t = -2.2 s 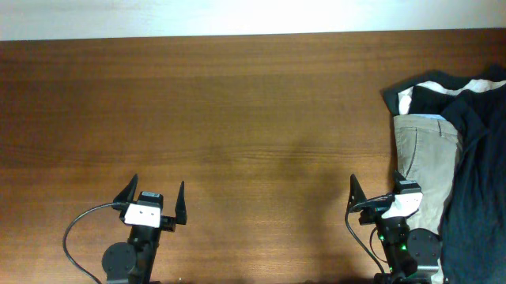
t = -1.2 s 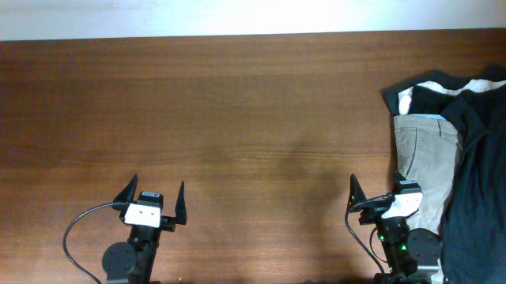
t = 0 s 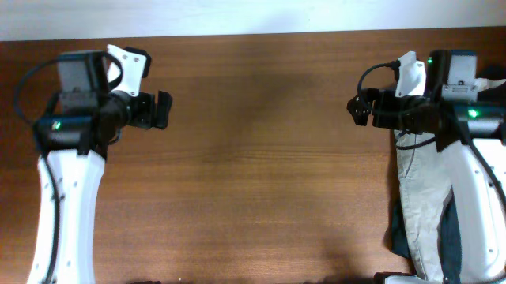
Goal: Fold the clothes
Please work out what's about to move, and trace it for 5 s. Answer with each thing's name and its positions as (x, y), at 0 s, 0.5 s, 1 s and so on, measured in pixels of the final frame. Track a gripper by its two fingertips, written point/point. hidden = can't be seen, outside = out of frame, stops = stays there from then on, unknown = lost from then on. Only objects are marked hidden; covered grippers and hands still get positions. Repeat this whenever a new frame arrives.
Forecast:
dark green T-shirt: (478, 193) (420, 162) (363, 131) (302, 125) (240, 138) (211, 153) (226, 164) (224, 161) (218, 154) (239, 155) (239, 155)
robot's left gripper: (122, 90)/(167, 100) (136, 105)/(176, 110) (123, 105)/(162, 110) (76, 91)/(125, 88) (167, 140)/(167, 140) (100, 133)/(120, 125) (105, 120)/(129, 111) (146, 106)/(146, 106) (96, 80)/(121, 77) (110, 160)/(136, 151) (185, 191)/(185, 191)
robot's right gripper: (348, 104)/(385, 109) (475, 103)/(495, 129) (451, 57)/(451, 57) (281, 86)/(311, 85) (314, 109)/(341, 110) (290, 199)/(310, 201) (324, 184)/(347, 187) (287, 133)/(300, 134) (307, 142)/(316, 145) (339, 140)/(352, 145) (335, 188)/(350, 195)

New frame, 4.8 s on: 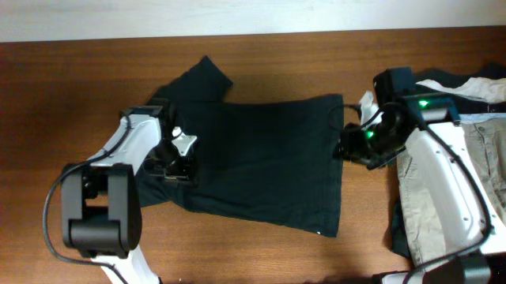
dark green T-shirt: (239, 155) (239, 155) (238, 154) (236, 151) (236, 151) (236, 147) (234, 141) (233, 136) stops
robot's left gripper: (178, 184)/(197, 186) (183, 184)/(183, 184) (176, 180)/(191, 181) (178, 184)/(178, 184) (174, 189)/(193, 190) (176, 187)/(176, 187) (171, 152)/(171, 152) (148, 136)/(177, 140) (134, 159)/(150, 156) (149, 136)/(155, 135) (171, 129)/(186, 130)
robot's right gripper: (334, 155)/(351, 159) (331, 228)/(345, 236) (337, 212)/(337, 212) (340, 210)/(340, 210) (344, 209)/(345, 209) (340, 210)/(340, 210) (331, 160)/(331, 160) (335, 154)/(353, 163) (334, 182)/(347, 189) (334, 180)/(344, 185) (331, 179)/(340, 184)

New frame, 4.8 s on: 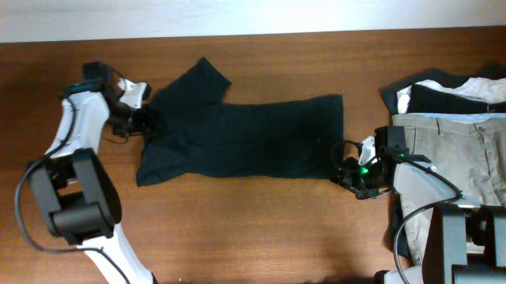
dark green T-shirt: (232, 133) (233, 133) (236, 133) (234, 133) (233, 131) (232, 131) (231, 139) (229, 144) (235, 149) (244, 158) (246, 161)
robot's left gripper: (147, 131)/(167, 128) (181, 133)/(186, 134) (202, 117)/(202, 117) (153, 134)/(168, 136) (161, 133)/(161, 133) (128, 152)/(148, 151) (131, 167)/(131, 167) (127, 137)/(141, 133) (138, 135)/(153, 131) (200, 80)/(220, 89) (228, 80)/(230, 82)
robot's right gripper: (332, 179)/(342, 185) (331, 179)/(340, 184) (331, 179)/(340, 184) (331, 179)/(340, 184) (331, 179)/(340, 184) (330, 178)/(340, 184) (355, 201)/(355, 201) (337, 183)/(351, 189) (338, 216)/(346, 218) (335, 164)/(351, 169) (334, 161)/(350, 167)

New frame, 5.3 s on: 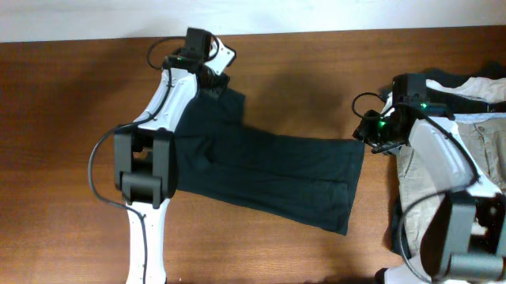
dark green T-shirt: (247, 163) (244, 165) (242, 171) (241, 177) (244, 179) (245, 180) (244, 181) (242, 182) (242, 183) (239, 181) (229, 176)
robot's left gripper: (220, 82)/(220, 82) (203, 81)/(203, 81) (180, 116)/(180, 116) (154, 135)/(156, 135) (183, 146)/(196, 148) (174, 158)/(174, 158) (174, 157)/(174, 157) (159, 164)/(173, 166) (161, 149)/(178, 151) (148, 180)/(157, 179) (175, 151)/(175, 151)
robot's right gripper: (355, 134)/(369, 142) (357, 149)/(357, 149) (360, 174)/(360, 174) (361, 192)/(362, 192) (362, 192)/(363, 193) (359, 203)/(366, 205) (352, 203)/(353, 203) (349, 217)/(360, 221) (344, 224)/(344, 224) (346, 203)/(354, 205) (346, 176)/(353, 179)

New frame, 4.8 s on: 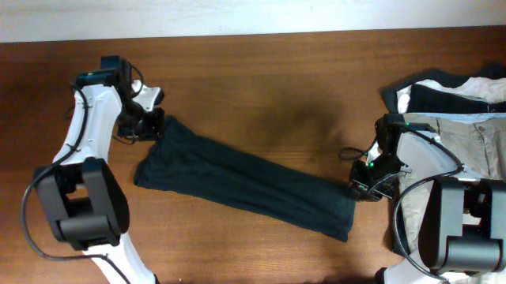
dark green T-shirt: (239, 181) (210, 168) (207, 167) (215, 169) (223, 171) (229, 172) (227, 172) (226, 172) (221, 172) (211, 169) (200, 163)
robot's left gripper: (161, 138)/(164, 138) (140, 149)/(140, 149) (124, 151)/(132, 148) (108, 136)/(122, 132) (104, 131)/(119, 126) (105, 130)/(121, 126) (104, 131)/(121, 126) (137, 161)/(162, 152) (170, 170)/(190, 165) (158, 170)/(181, 166) (172, 170)/(175, 169)
robot's right gripper: (348, 195)/(355, 198) (340, 173)/(351, 177) (311, 163)/(317, 164) (296, 193)/(309, 196) (339, 163)/(339, 163) (255, 175)/(257, 175) (257, 173)/(261, 172) (288, 155)/(296, 155) (296, 156)/(304, 156) stops

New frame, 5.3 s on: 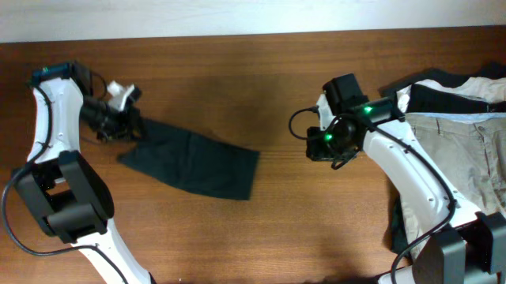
dark green T-shirt: (194, 160) (205, 164) (202, 163) (203, 166) (215, 168) (227, 170) (236, 172) (245, 174) (250, 174) (256, 174) (261, 174)
robot's left gripper: (152, 141)/(152, 141) (208, 142)/(212, 143) (184, 149)/(204, 154) (204, 163)/(204, 163) (243, 191)/(254, 194) (165, 124)/(192, 126) (162, 124)/(190, 125) stops
robot's right gripper: (307, 154)/(315, 154) (315, 152)/(323, 153) (315, 153)/(324, 154) (315, 153)/(324, 154) (315, 153)/(325, 154) (229, 175)/(241, 171) (217, 184)/(217, 184) (269, 193)/(276, 192) (244, 164)/(245, 164) (279, 159)/(289, 158) (258, 192)/(258, 191)

